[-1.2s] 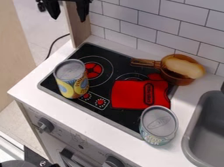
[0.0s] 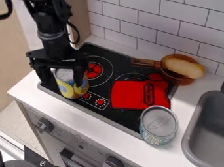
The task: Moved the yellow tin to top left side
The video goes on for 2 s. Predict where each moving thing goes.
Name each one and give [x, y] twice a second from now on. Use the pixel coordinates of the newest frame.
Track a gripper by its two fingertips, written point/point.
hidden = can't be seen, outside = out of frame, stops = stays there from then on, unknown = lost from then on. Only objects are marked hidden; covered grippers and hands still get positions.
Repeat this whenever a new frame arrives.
yellow pineapple tin: [71, 79] [78, 70] [84, 61] [87, 54] [89, 48]
black robot gripper: [47, 85]/[78, 86] [56, 76]/[84, 79] [64, 68]/[89, 72] [68, 62]/[91, 67] [69, 59]/[93, 63]

